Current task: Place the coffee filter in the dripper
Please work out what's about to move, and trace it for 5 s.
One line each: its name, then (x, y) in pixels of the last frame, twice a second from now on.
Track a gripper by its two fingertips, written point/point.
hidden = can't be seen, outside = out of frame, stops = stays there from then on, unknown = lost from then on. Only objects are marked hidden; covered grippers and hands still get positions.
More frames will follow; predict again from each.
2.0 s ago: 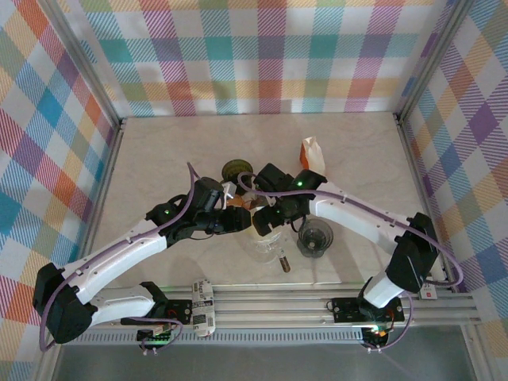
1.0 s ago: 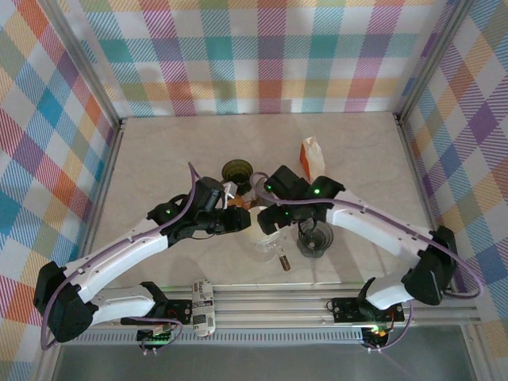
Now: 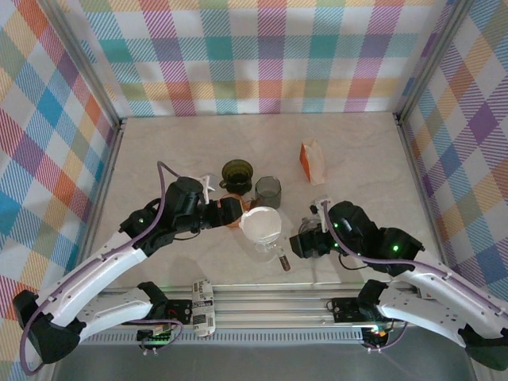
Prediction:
orange glass pitcher: (233, 210) (233, 210) (233, 210) (232, 210) (229, 212) (222, 217) (211, 222) (205, 225) (200, 227) (197, 231) (195, 234)
clear wooden-handled server with lined dripper: (263, 236) (263, 236) (263, 236) (263, 236) (263, 236) (263, 236) (263, 236) (261, 231) (259, 226) (247, 214) (232, 202)
robot's left gripper: (224, 211)/(240, 207) (213, 211)/(223, 206) (212, 209)/(223, 204) (216, 209)/(223, 206) (212, 216)/(217, 214) (205, 220)/(210, 218) (194, 229)/(199, 227) (192, 232)/(196, 230) (183, 235)/(186, 233) (179, 238)/(183, 236) (178, 242)/(181, 240)
robot's right gripper: (292, 239)/(317, 226) (293, 254)/(313, 241) (295, 255)/(315, 242) (294, 255)/(315, 242) (294, 256)/(314, 243) (291, 265)/(309, 255) (282, 262)/(294, 255) (279, 263)/(289, 257) (270, 257)/(277, 252) (258, 245)/(265, 240) (244, 235)/(251, 229)

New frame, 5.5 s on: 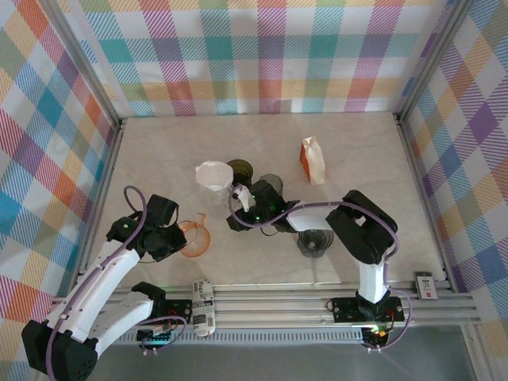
orange glass pitcher: (193, 237) (192, 239) (194, 238) (226, 239) (248, 242) (253, 245) stops
clear wooden-handled server with lined dripper: (217, 189) (204, 178) stops
smoky gray dripper: (314, 237) (314, 237) (314, 237) (314, 237) (314, 237) (314, 237) (314, 237) (313, 235) (310, 228) (266, 233) (253, 233)
robot's left gripper: (176, 246)/(179, 244) (175, 247)/(178, 245) (177, 247)/(180, 245) (203, 244)/(205, 243) (235, 245)/(238, 245) (234, 240)/(249, 239) (211, 220)/(241, 216) (188, 230)/(218, 223) (179, 231)/(208, 223) (173, 234)/(201, 225) (173, 236)/(201, 226)
robot's right gripper: (228, 220)/(234, 216) (214, 210)/(221, 205) (224, 222)/(236, 214) (251, 219)/(266, 210) (285, 218)/(307, 211) (293, 222)/(319, 217) (311, 217)/(336, 220) (324, 231)/(333, 234) (326, 229)/(328, 230) (275, 219)/(277, 219) (259, 224)/(261, 223)

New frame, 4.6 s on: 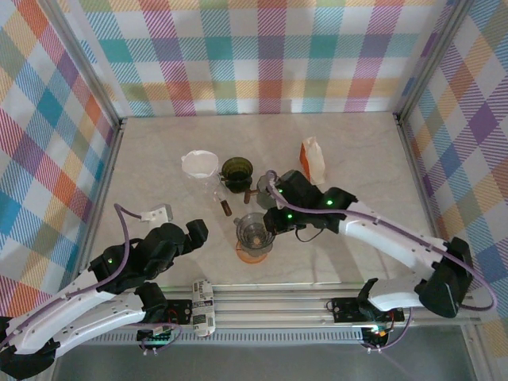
white paper coffee filter: hidden hidden hidden hidden hidden hidden hidden hidden (315, 164) (317, 174) (314, 186)
robot's left gripper: (173, 234)/(201, 225) (173, 236)/(201, 227) (173, 236)/(201, 227) (178, 237)/(207, 229) (183, 236)/(211, 229) stops
robot's right gripper: (267, 223)/(268, 223) (260, 223)/(261, 223) (258, 221)/(260, 221) (252, 220)/(272, 214) (297, 180)/(317, 181) (308, 157)/(317, 157) (306, 158)/(312, 158) (308, 157)/(311, 157) (310, 158)/(311, 158) (314, 168)/(315, 169) (319, 180)/(319, 180)

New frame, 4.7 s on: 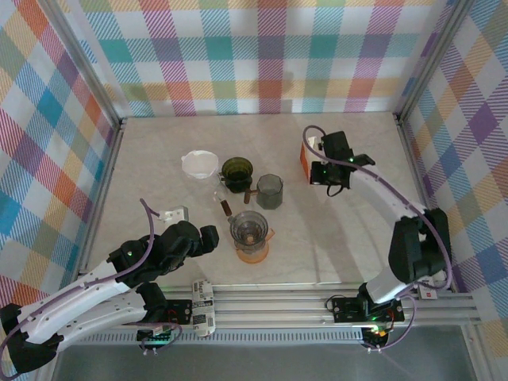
white paper coffee filter: (318, 181) (312, 190) (279, 209) (266, 221) (259, 224) (253, 226) (251, 227) stops
robot's left gripper: (183, 238)/(212, 231) (183, 238)/(212, 232) (185, 238)/(214, 233) (186, 237)/(216, 232) (187, 237)/(216, 232) (187, 237)/(216, 232) (188, 237)/(216, 232) (189, 238)/(218, 233) (219, 222)/(241, 221) (226, 231)/(237, 232) (226, 231)/(235, 231)
robot's right gripper: (317, 175)/(317, 175) (316, 182)/(317, 182) (285, 204)/(285, 203) (267, 215)/(267, 214) (251, 219)/(252, 219) (245, 226)/(245, 226) (241, 234)/(249, 227) (242, 226)/(259, 211) (257, 213)/(277, 202) (262, 210)/(282, 201) (256, 217)/(273, 208)

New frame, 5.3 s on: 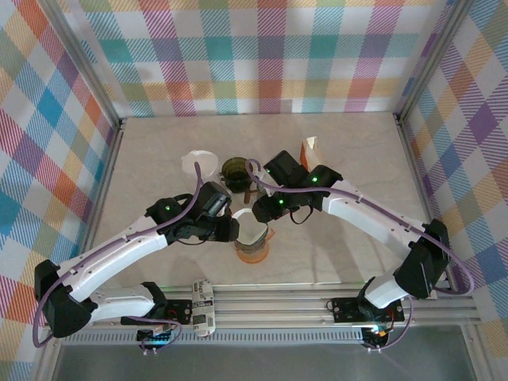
robot's right gripper: (257, 214)/(267, 209) (259, 215)/(265, 211) (259, 214)/(269, 208) (259, 218)/(265, 214) (258, 219)/(270, 212) (258, 221)/(271, 214) (259, 222)/(270, 216) (259, 223)/(269, 217) (253, 226)/(269, 217) (248, 232)/(265, 222) (249, 234)/(266, 224)

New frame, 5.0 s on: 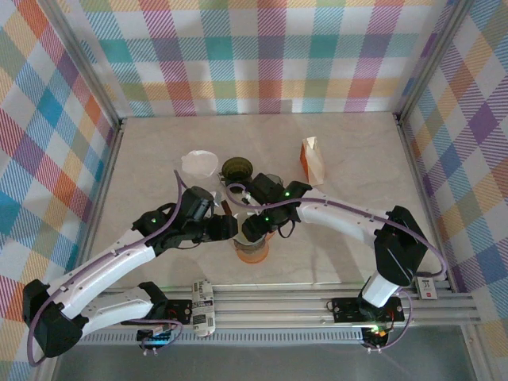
robot's left gripper: (221, 229)/(235, 227) (227, 227)/(234, 226) (229, 228)/(233, 228) (229, 228)/(233, 228) (228, 229)/(234, 228) (229, 229)/(234, 228) (229, 229)/(234, 228) (229, 229)/(234, 228) (228, 229)/(236, 228) (223, 227)/(237, 225) (194, 218)/(221, 212)
robot's right gripper: (249, 234)/(266, 224) (249, 234)/(266, 224) (248, 232)/(266, 222) (248, 231)/(266, 221) (248, 232)/(266, 222) (249, 223)/(268, 212) (261, 221)/(281, 211) (259, 218)/(279, 208) (263, 219)/(283, 209) (265, 215)/(287, 206) (282, 237)/(304, 230)

